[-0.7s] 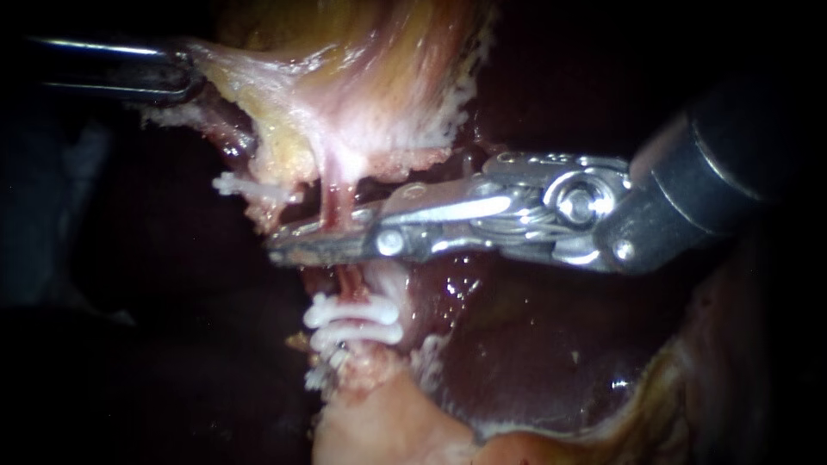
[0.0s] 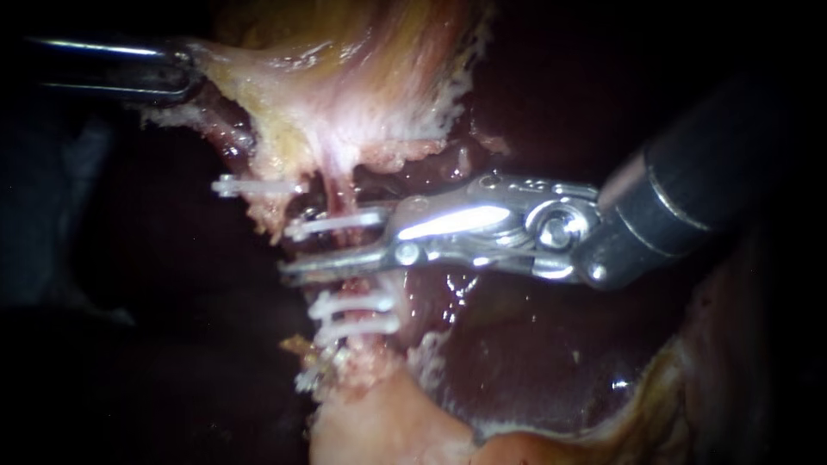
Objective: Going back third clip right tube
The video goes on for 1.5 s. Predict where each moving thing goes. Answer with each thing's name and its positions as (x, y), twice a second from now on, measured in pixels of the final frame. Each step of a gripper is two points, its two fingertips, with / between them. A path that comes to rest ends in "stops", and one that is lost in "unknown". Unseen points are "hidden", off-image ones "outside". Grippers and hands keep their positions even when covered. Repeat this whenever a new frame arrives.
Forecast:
white surgical clip: (335, 225) (337, 211) (339, 209) (364, 213)
white surgical clip: (351, 305) (350, 289) (351, 289) (371, 291)
white surgical clip: (357, 328) (354, 313) (354, 313) (372, 314)
white surgical clip: (258, 187) (262, 180) (264, 180) (291, 187)
yellowish gallbladder: (339, 75) (341, 68) (341, 68) (364, 74)
reddish tissue tube: (346, 247) (348, 239) (349, 239) (372, 242)
left gripper: (196, 61)/(194, 92) (198, 59)/(195, 90) (198, 59)/(195, 90) (236, 68)/(233, 99)
right gripper: (288, 231)/(283, 273) (368, 221)/(348, 284) (479, 221)/(482, 307) (491, 223)/(495, 310)

